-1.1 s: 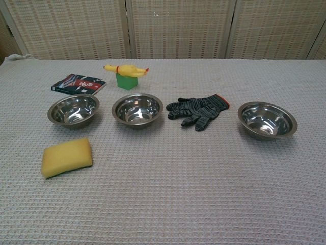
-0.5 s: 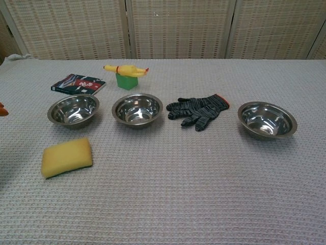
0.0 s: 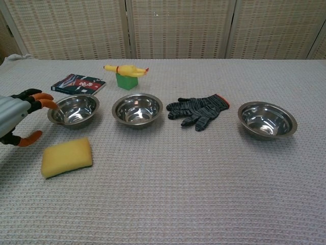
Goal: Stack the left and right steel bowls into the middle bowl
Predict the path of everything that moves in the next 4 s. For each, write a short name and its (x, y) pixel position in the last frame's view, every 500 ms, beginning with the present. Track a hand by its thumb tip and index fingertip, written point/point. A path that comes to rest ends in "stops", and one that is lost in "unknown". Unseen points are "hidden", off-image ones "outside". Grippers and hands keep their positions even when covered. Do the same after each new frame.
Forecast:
steel bowl: (74, 111) (74, 110) (105, 88) (135, 107) stops
steel bowl: (267, 120) (267, 120) (267, 120) (267, 120) (267, 120) (266, 122) (255, 116) (190, 91) (144, 99)
left robot hand: (41, 133)/(58, 107) (62, 124)/(63, 119) (92, 103)/(93, 99) (119, 117)/(124, 109) (114, 122)/(134, 79) (51, 111)/(73, 64) (13, 97)/(34, 47) outside outside
right robot hand: outside outside outside outside outside (303, 140)/(295, 111) (249, 138)/(251, 130) (192, 117)/(195, 112) (155, 119)/(143, 94)

